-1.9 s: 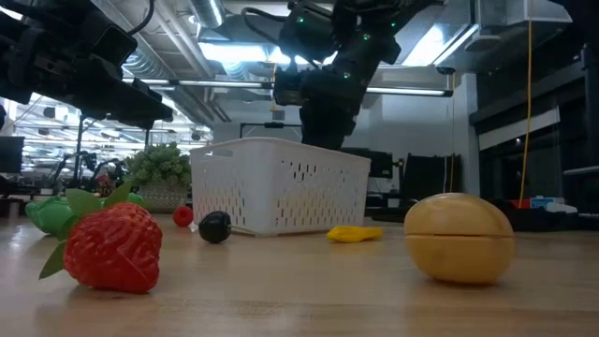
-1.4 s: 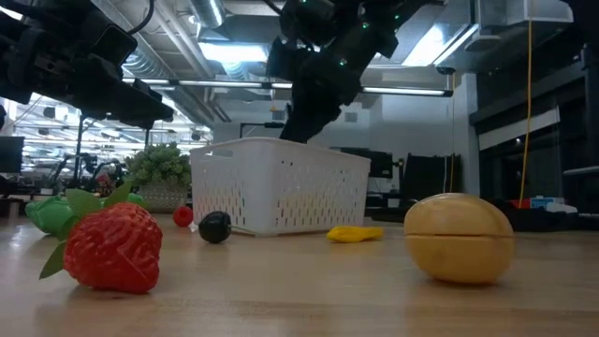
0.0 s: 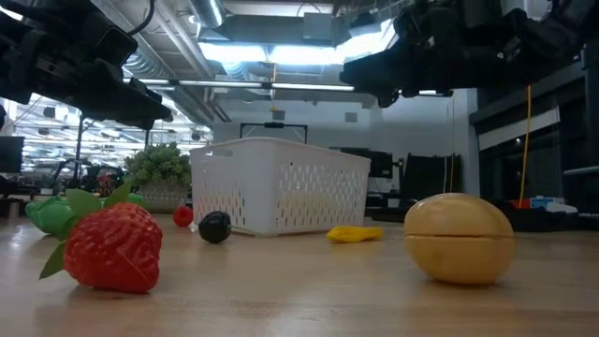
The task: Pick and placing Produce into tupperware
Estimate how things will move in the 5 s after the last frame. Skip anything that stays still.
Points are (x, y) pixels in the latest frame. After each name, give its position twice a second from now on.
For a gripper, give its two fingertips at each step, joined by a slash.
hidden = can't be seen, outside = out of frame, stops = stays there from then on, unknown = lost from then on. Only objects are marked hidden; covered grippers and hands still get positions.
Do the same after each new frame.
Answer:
robot's left gripper: (168, 113)/(162, 110) (169, 113)/(167, 112) (177, 122)/(176, 122) (183, 157)/(181, 157) (177, 183)/(171, 182) (175, 187)/(168, 181) (163, 200)/(156, 195) (159, 223)/(145, 225) (174, 226)/(161, 230) (195, 226)/(183, 232) (202, 229)/(191, 235)

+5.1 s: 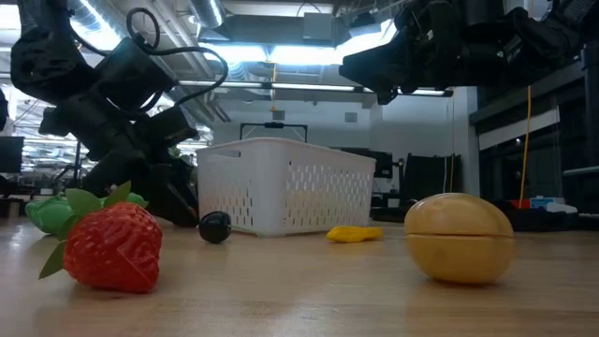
small red cherry: hidden hidden hidden hidden hidden (179, 121) (216, 111) (252, 113) hidden hidden hidden
robot's left gripper: (199, 231)/(189, 237) (196, 234)/(188, 238) (191, 236)/(187, 237) (177, 224)/(172, 224) (187, 170)/(183, 168) (198, 122)/(194, 119) (230, 110)/(226, 107) (273, 123)/(269, 120) (279, 118)/(274, 116) (281, 148)/(274, 147) (281, 182)/(274, 183)
robot's right gripper: (342, 64)/(338, 72) (342, 64)/(338, 72) (342, 64)/(338, 72) (342, 64)/(338, 72) (342, 64)/(338, 72) (342, 64)/(338, 72) (343, 64)/(338, 71) (363, 82)/(357, 90) (394, 81)/(386, 89) (394, 84)/(386, 92) (394, 87)/(386, 95)

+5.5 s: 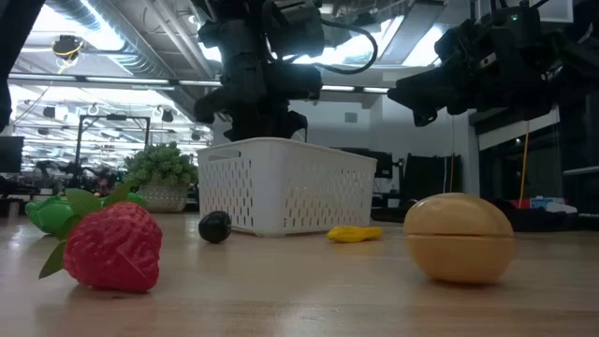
robot's left gripper: (283, 182)/(274, 183) (297, 167)/(290, 168) (285, 111)/(280, 108) (237, 76)/(235, 74) (206, 80)/(205, 79) stops
robot's right gripper: (394, 87)/(386, 95) (394, 87)/(386, 95) (407, 82)/(395, 91) (416, 71)/(402, 80) (404, 87)/(391, 97) (426, 87)/(413, 100) (419, 125)/(407, 136) (429, 233)/(416, 234) (395, 237)/(379, 231) (384, 237)/(365, 227) (375, 249)/(357, 240)

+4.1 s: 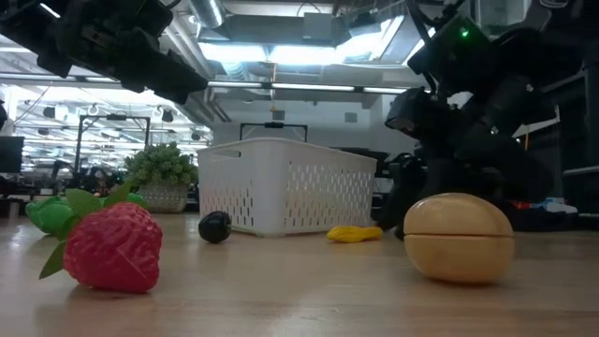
white plastic basket: (285, 187) (281, 187) (277, 187) stops
yellow toy banana: (355, 234) (353, 234) (350, 234) (348, 234) (347, 234) (346, 233) (341, 97) (353, 27) (362, 41) (336, 57) (298, 89)
robot's right gripper: (394, 238)/(377, 231) (380, 240)/(362, 229) (378, 250)/(360, 242) (394, 255)/(378, 251) (385, 252)/(379, 251) (380, 249)/(379, 248) (363, 115)/(362, 115) (368, 40)/(368, 40) (375, 48)/(375, 48) (348, 68)/(348, 68) (291, 93)/(291, 93)

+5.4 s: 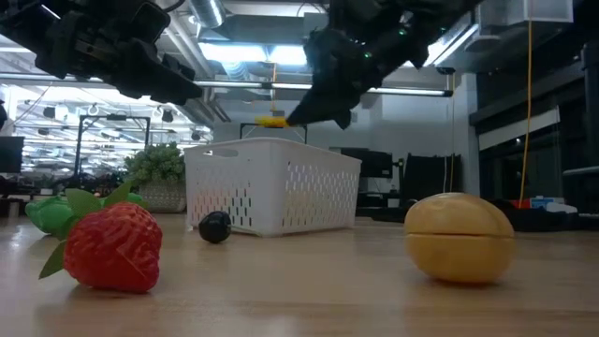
small red cherry: (211, 203) (211, 203) (212, 203) (217, 203) (222, 202) stops
robot's left gripper: (200, 93)/(195, 91) (201, 95)/(193, 92) (202, 95)/(192, 91) (201, 99)/(189, 95) (199, 100)/(190, 97) (196, 101)/(191, 99) (188, 103)/(186, 102) (196, 107)/(195, 106) (205, 110)/(188, 99) (205, 95)/(178, 74) (193, 103)/(163, 89)
robot's right gripper: (289, 122)/(289, 123) (303, 148)/(303, 148) (303, 174)/(304, 174) (304, 193)/(304, 193) (297, 181)/(299, 181) (296, 132)/(297, 133) (325, 96)/(324, 98) (341, 107)/(340, 109) (341, 106)/(340, 108) (345, 108)/(344, 110) (359, 109)/(356, 111)

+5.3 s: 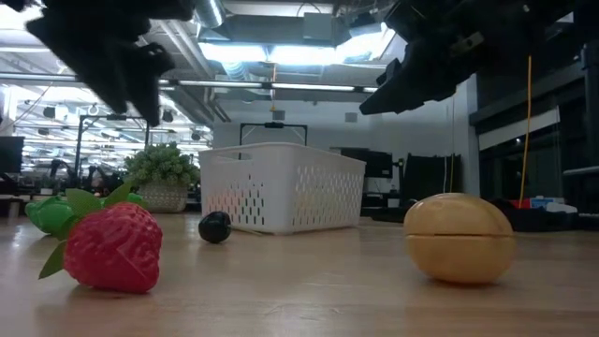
green toy vegetable: (84, 214) (84, 214) (84, 214) (84, 214) (84, 214) (85, 214) (86, 214) (95, 199) (133, 133) (170, 68) (205, 32)
robot's left gripper: (155, 126)/(122, 114) (99, 132)/(42, 116) (94, 128)/(42, 106) (95, 177)/(52, 178) (96, 203)/(56, 209) (105, 222)/(75, 232) (95, 226)/(74, 232) (97, 225)/(83, 229) (107, 207)/(94, 208) (178, 88)/(171, 82) (239, 46)/(234, 39)
robot's right gripper: (364, 109)/(361, 112) (368, 109)/(365, 111) (368, 109)/(365, 111) (368, 109)/(365, 111) (368, 109)/(365, 111) (369, 109)/(365, 111) (369, 109)/(365, 111) (369, 109)/(365, 111) (367, 107)/(364, 109) (392, 92)/(388, 94) (424, 85)/(420, 88)

